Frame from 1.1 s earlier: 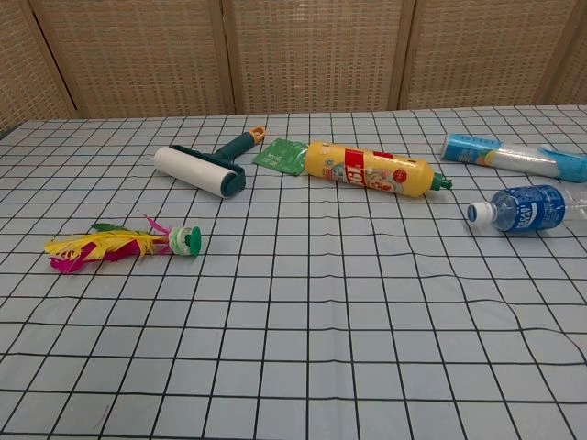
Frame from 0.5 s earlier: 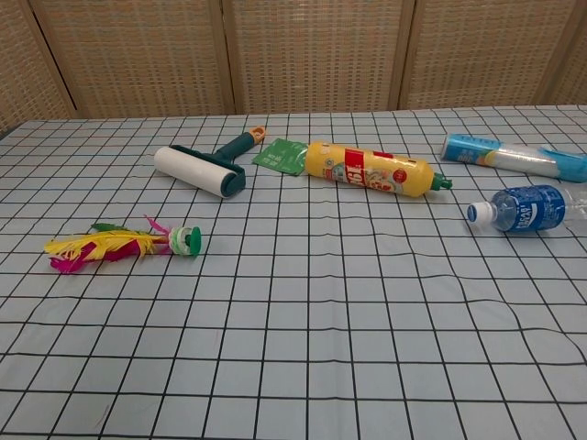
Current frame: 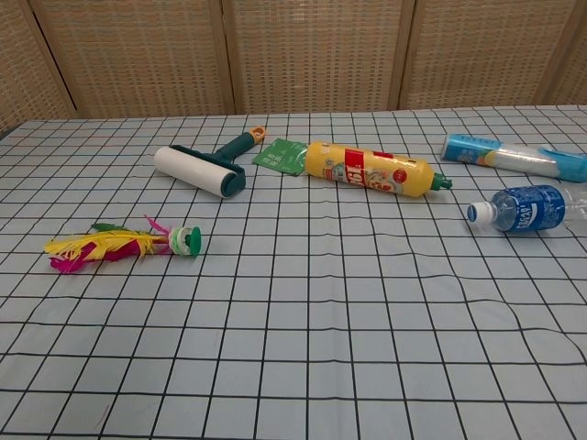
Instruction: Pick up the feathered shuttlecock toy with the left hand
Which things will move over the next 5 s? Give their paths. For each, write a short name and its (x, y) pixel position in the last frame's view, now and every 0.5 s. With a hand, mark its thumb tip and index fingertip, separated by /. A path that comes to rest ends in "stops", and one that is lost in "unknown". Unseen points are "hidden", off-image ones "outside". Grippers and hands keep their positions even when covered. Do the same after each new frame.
feathered shuttlecock toy: (120, 245) (120, 245) (120, 245) (120, 245) (120, 245) (121, 247) (119, 247) (110, 244) (90, 206) (67, 168) (66, 162)
left robot hand: outside outside (32, 258)/(57, 217) (58, 262)/(81, 223) (81, 261)/(100, 229) (88, 260)/(105, 234) (86, 253)/(86, 244) (73, 245)/(74, 238) (63, 192)/(64, 186) (55, 153)/(56, 146) (62, 149)/(65, 142)

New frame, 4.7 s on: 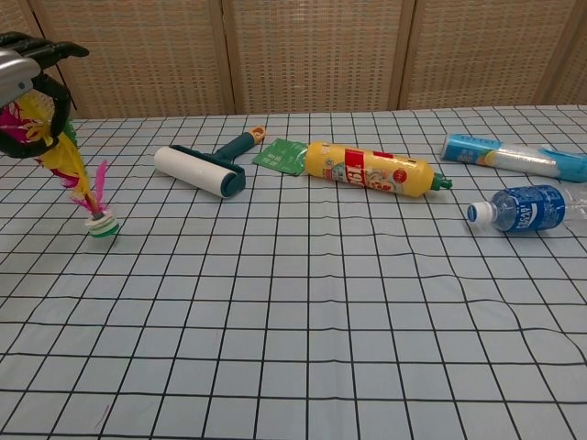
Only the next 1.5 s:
feathered shuttlecock toy: (60, 156) (70, 166) (91, 181) (99, 181)
left robot hand: (52, 143)/(54, 136) (68, 153)/(72, 146) (83, 167)/(93, 153) (20, 149)/(49, 37)

